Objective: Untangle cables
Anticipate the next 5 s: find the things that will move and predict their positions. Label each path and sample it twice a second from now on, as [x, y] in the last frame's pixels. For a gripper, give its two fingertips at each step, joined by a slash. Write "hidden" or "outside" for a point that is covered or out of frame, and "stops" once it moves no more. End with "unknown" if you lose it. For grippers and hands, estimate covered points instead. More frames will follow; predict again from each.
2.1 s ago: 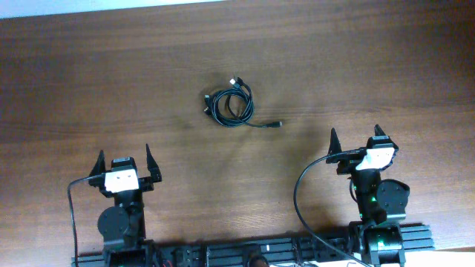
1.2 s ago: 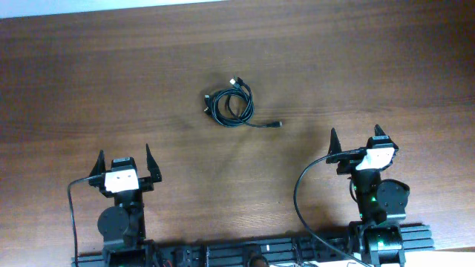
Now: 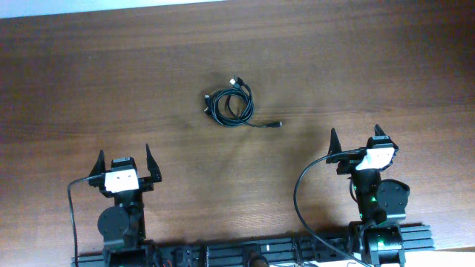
left gripper: [102, 150]/[147, 144] [102, 150]/[147, 144] [102, 150]/[147, 144] [102, 150]/[147, 144] [102, 150]/[147, 144] [102, 150]/[147, 144] [104, 147]/[150, 143] [103, 144]/[153, 144] [102, 159]/[157, 161] [122, 163]/[173, 169] [147, 126]/[182, 131]
right gripper: [333, 128]/[377, 125] [333, 128]/[377, 125] [333, 128]/[377, 125] [333, 128]/[377, 125] [333, 127]/[377, 125] [334, 127]/[378, 125] [333, 126]/[377, 122] [333, 129]/[378, 119] [330, 149]/[373, 139] [312, 150]/[347, 139] [306, 131]/[339, 115]

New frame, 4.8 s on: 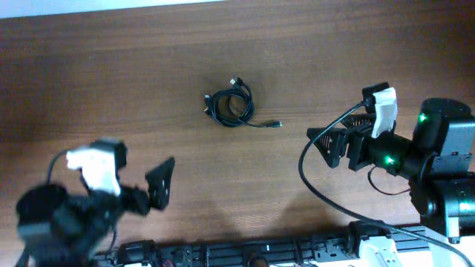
tangled black cables: [232, 106] [232, 106] [233, 106] [235, 105] [237, 104] [236, 89] [240, 85] [261, 98] [248, 82] [243, 85] [246, 80]
left gripper: [125, 151]/[174, 158] [179, 100]/[197, 106] [217, 95]/[224, 111] [218, 97]/[223, 110] [219, 99]/[222, 109] [216, 87]/[217, 96] [217, 76]/[217, 83] [235, 85]/[235, 90] [220, 74]/[220, 78] stops
right gripper: [307, 131]/[341, 119] [304, 131]/[335, 112] [301, 138]/[330, 117] [302, 139]/[331, 117] [302, 140]/[333, 118] [303, 138]/[334, 121] [300, 129]/[327, 121] [298, 122]/[315, 115] [264, 137]/[289, 110] [271, 102]/[295, 89] [272, 89]/[288, 78]

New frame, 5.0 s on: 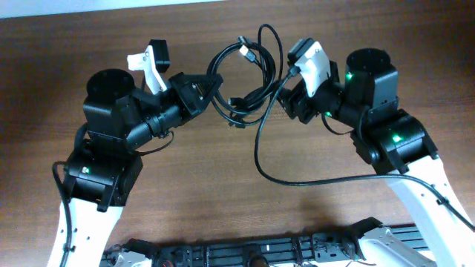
tangled black cables: [246, 80] [245, 81] [229, 95] [228, 105] [251, 99] [254, 93] [254, 86] [243, 84] [233, 86] [236, 101] [238, 116]
left gripper: [221, 76]/[222, 80] [215, 87]/[216, 91] [207, 93]/[207, 97] [212, 91]/[212, 95] [229, 84]/[229, 88] [231, 79]/[231, 83] [221, 78]/[222, 82] [218, 72]/[219, 76] [218, 68]/[219, 72] [224, 77]/[224, 81] [229, 87]/[229, 91]
right gripper: [272, 89]/[288, 78] [281, 63]/[289, 55] [305, 63]/[311, 42] [308, 87]/[319, 62] [277, 113]/[296, 96] [277, 104]/[288, 83] [289, 76]/[294, 69] [299, 91]/[302, 69] [304, 103]/[307, 70] [285, 94]/[299, 68] [266, 85]/[292, 66]

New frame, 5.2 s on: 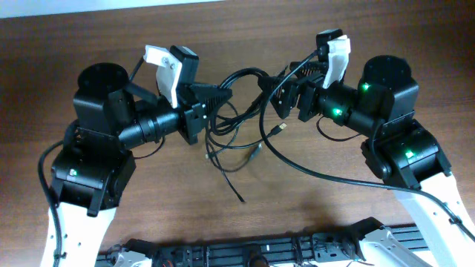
tangled black cables: [239, 122] [239, 132] [238, 142] [238, 150] [238, 150] [238, 150] [238, 150] [238, 150] [241, 142] [244, 123] [243, 106]
left gripper: [231, 90]/[231, 94] [230, 103]/[229, 107] [230, 115]/[228, 120] [231, 127]/[228, 131] [242, 133]/[237, 139] [252, 140]/[245, 147] [253, 145]/[243, 152] [247, 147]/[235, 154] [244, 130]/[237, 135] [242, 101]/[240, 105] [239, 82]/[239, 86]
right gripper: [259, 81]/[289, 65] [274, 92]/[294, 71] [289, 103]/[299, 77] [302, 111]/[303, 81] [304, 111]/[305, 81] [305, 111]/[308, 80] [306, 112]/[308, 80] [306, 112]/[308, 80] [303, 115]/[304, 84] [290, 113]/[295, 86] [267, 99]/[286, 80]

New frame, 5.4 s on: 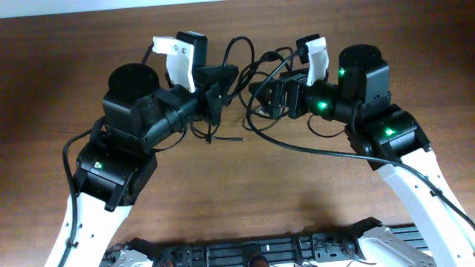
tangled black cables: [241, 93] [236, 96] [229, 104] [182, 100] [277, 121] [329, 133] [318, 130] [312, 125] stops
left gripper: [237, 67]/[237, 71] [239, 58]/[240, 62] [215, 65]/[218, 70] [82, 79]/[92, 82] [37, 77]/[47, 78] [48, 68]/[57, 70] [141, 50]/[146, 54] [172, 54]/[176, 59] [210, 71]/[213, 76] [281, 94]/[280, 102] [311, 99]/[304, 112]
right gripper: [249, 88]/[278, 74] [249, 70]/[272, 65] [266, 80]/[272, 76] [298, 100]/[301, 96] [364, 93]/[368, 89] [372, 73]/[377, 68] [296, 34]/[300, 29] [304, 2]/[309, 0] [318, 3]/[323, 0] stops

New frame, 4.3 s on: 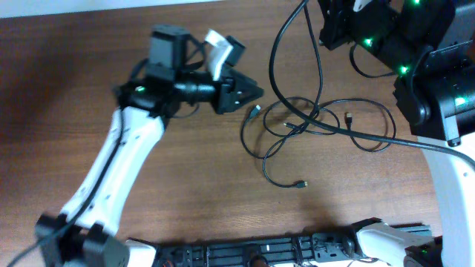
tangled black cables: [312, 125] [312, 125] [307, 120] [304, 118] [301, 117] [300, 118] [301, 119] [301, 119] [301, 119] [301, 119] [263, 100]
left gripper: [261, 90]/[262, 94] [312, 100]/[306, 113] [309, 97]/[300, 109] [298, 91]/[288, 106] [282, 82]/[271, 102] [274, 78]/[261, 102] [281, 82]/[265, 105] [289, 87]/[269, 107] [298, 98]/[275, 116] [289, 100]/[276, 115] [240, 50]/[236, 56]
right gripper: [319, 4]/[324, 0] [321, 4]/[326, 0] [315, 3]/[321, 0] [310, 3]/[315, 0] [304, 3]/[310, 0] [297, 3]/[303, 0] [299, 3]/[305, 0] [302, 3]/[307, 0] [296, 3]/[301, 0] [294, 9]/[299, 3] [331, 27]/[334, 17]

